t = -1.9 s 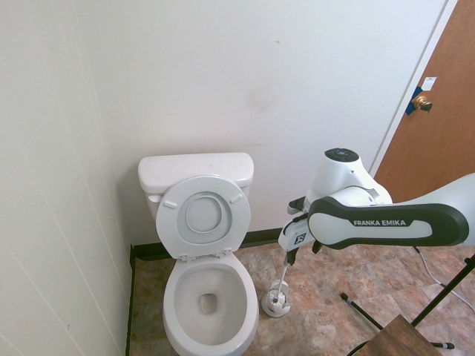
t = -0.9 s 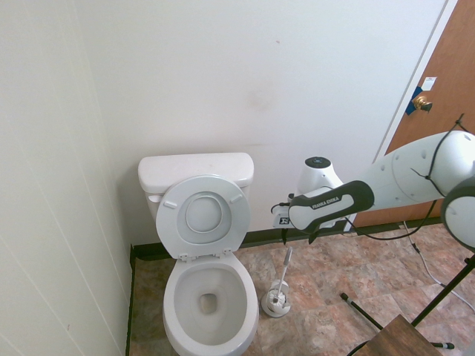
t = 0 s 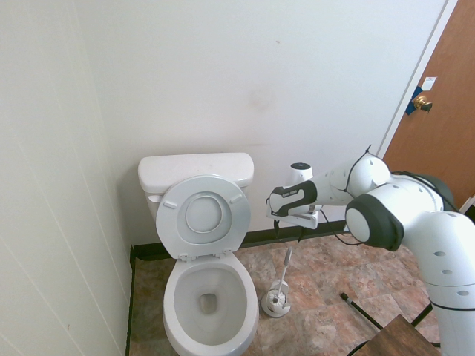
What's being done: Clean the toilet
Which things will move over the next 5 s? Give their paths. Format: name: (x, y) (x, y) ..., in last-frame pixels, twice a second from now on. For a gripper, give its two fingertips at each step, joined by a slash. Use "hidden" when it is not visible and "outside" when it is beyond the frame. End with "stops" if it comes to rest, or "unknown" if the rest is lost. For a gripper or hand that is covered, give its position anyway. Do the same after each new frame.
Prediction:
white toilet brush: (281, 282) (281, 282) (281, 282) (281, 282) (281, 282) (282, 282) (284, 283) (292, 277) (295, 265) (292, 246) (272, 251)
robot gripper: (277, 239)/(298, 243) (278, 246)/(298, 252) (278, 252)/(297, 257) (278, 257)/(294, 261) (283, 258)/(291, 260) (285, 258)/(290, 260) (289, 262)/(294, 263) (297, 255)/(302, 256) (300, 241)/(305, 243) (298, 222)/(304, 224) (278, 228)/(284, 228)

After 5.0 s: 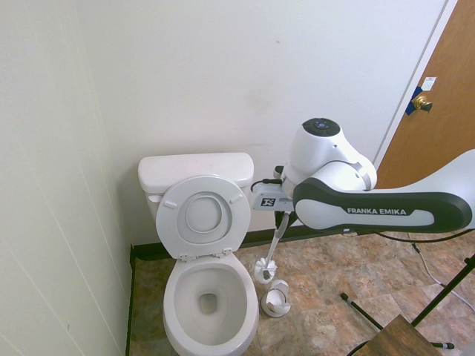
white toilet brush: (272, 251) (245, 263) (213, 277) (198, 275) (196, 273) (189, 281) (186, 300) (217, 298) (224, 278) (202, 276) (192, 271)
robot gripper: (278, 228)/(284, 228) (246, 244)/(253, 245) (211, 259)/(217, 260) (195, 255)/(201, 256) (192, 253)/(198, 253) (181, 263)/(187, 262) (173, 284)/(179, 283) (213, 280)/(219, 280) (223, 258)/(229, 259) (196, 258)/(202, 257) (183, 252)/(189, 251)

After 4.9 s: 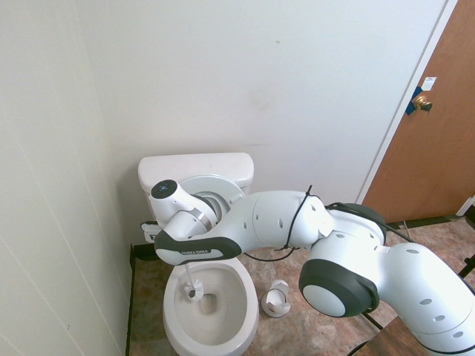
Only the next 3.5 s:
white toilet brush: (189, 274) (205, 261) (259, 234) (284, 249) (292, 260) (287, 270) (285, 276) (281, 282)
robot gripper: (179, 256)/(185, 254) (197, 240)/(203, 239) (258, 207)/(264, 208) (283, 225)/(289, 225) (291, 238)/(297, 239) (289, 247)/(295, 249) (288, 254)/(293, 254) (284, 262)/(289, 263)

